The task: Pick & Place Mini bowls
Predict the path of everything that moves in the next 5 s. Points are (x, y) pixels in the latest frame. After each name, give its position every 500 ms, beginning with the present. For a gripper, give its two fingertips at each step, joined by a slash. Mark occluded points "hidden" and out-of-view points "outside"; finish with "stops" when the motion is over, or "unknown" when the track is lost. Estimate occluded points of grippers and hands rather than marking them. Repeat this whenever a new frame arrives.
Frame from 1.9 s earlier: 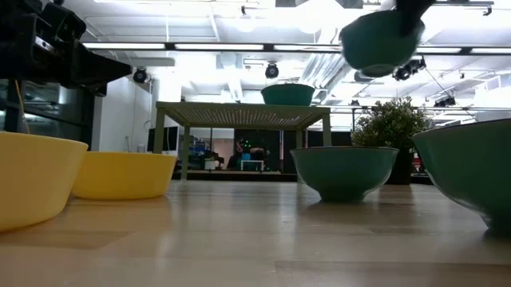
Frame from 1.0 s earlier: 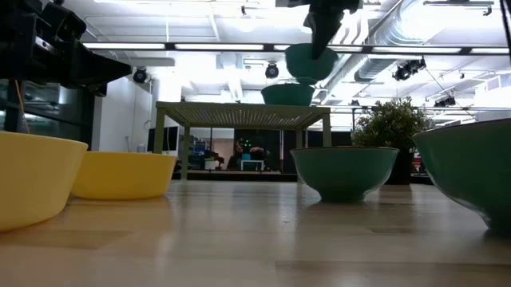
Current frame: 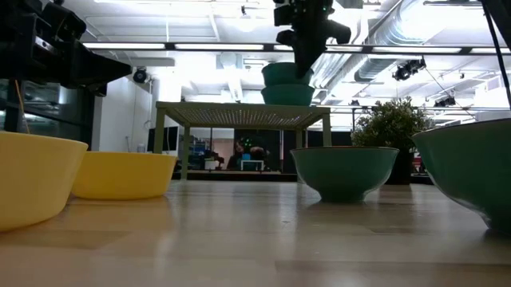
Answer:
green mini bowl: (287, 77) (287, 81) (287, 84) (285, 86) (285, 86) (286, 86) (286, 87) (285, 90) stops
robot's right gripper: (299, 77)/(299, 77) (299, 79)/(299, 79) (296, 85)/(296, 85) (297, 85)/(295, 85) (297, 81)/(294, 81) (297, 78)/(294, 78) (297, 78)/(297, 78) (295, 81)/(295, 81) (294, 84)/(291, 84) (297, 75)/(292, 76) (325, 67)/(320, 71)

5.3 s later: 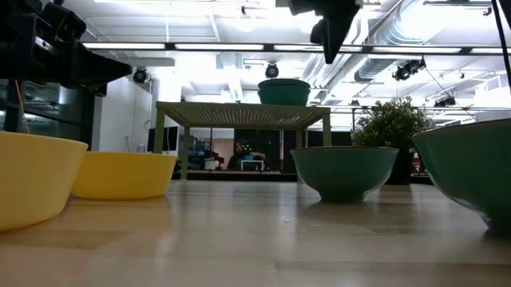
green mini bowl: (344, 172) (344, 172) (344, 172) (344, 172) (344, 172) (344, 172) (345, 172) (346, 171) (344, 159) (344, 100) (332, 35)
robot's right gripper: (336, 56)/(332, 62) (367, 56)/(365, 64) (407, 97)/(409, 104) (384, 123)/(397, 128) (371, 151)/(401, 158) (364, 167)/(390, 172) (370, 180)/(390, 182) (377, 179)/(382, 180) (381, 167)/(382, 167) (368, 111)/(368, 112) (349, 49)/(349, 50)

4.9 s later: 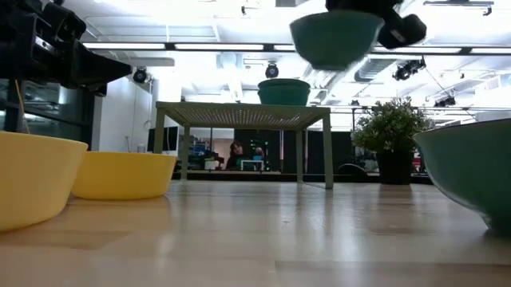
green mini bowl: (336, 39) (316, 18) (307, 30) (290, 48) (285, 64) (286, 76) (284, 84) stops
robot's right gripper: (355, 58)/(355, 59) (329, 36)/(329, 36) (319, 45)/(319, 45) (301, 61)/(302, 61) (299, 76)/(300, 76) (302, 85)/(302, 85) (300, 84)/(303, 86) (298, 83)/(303, 86) (297, 79)/(303, 83) (293, 75)/(307, 86) (301, 63)/(314, 75)

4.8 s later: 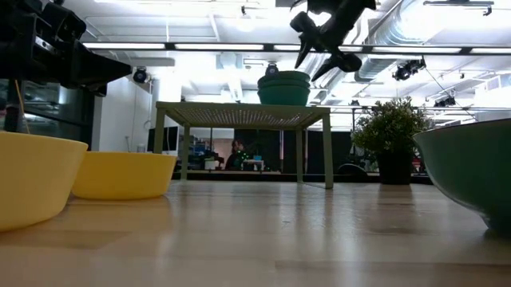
robot's right gripper: (296, 68)/(310, 80) (307, 62)/(317, 70) (311, 60)/(311, 60) (292, 67)/(293, 67) (294, 77)/(294, 77) (299, 65)/(299, 65) (332, 57)/(332, 57) (393, 58)/(393, 58) (482, 61)/(482, 61) outside outside

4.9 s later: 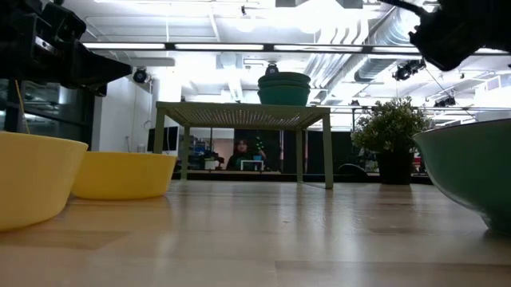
green mini bowl: (503, 173) (503, 173) (503, 173) (493, 165) (475, 152) (390, 24) (343, 5) (316, 13) (294, 29) (278, 50) (287, 60)
robot's right gripper: outside outside outside outside outside (408, 62)/(408, 62) (347, 26)/(347, 27) (340, 20)/(340, 21) (306, 40)/(306, 40) (293, 62)/(294, 62) (302, 72)/(302, 72)

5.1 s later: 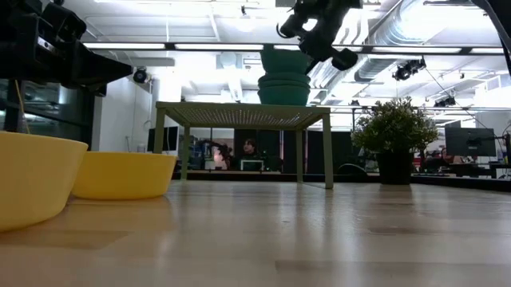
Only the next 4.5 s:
green mini bowl: (286, 62) (286, 69) (286, 77) stops
robot's right gripper: (302, 75)/(302, 75) (301, 81)/(303, 82) (302, 82)/(304, 83) (299, 80)/(305, 85) (296, 73)/(304, 78) (297, 70)/(305, 76) (302, 60)/(310, 66) (319, 51)/(321, 52) (311, 59)/(311, 59) (300, 58)/(300, 58)

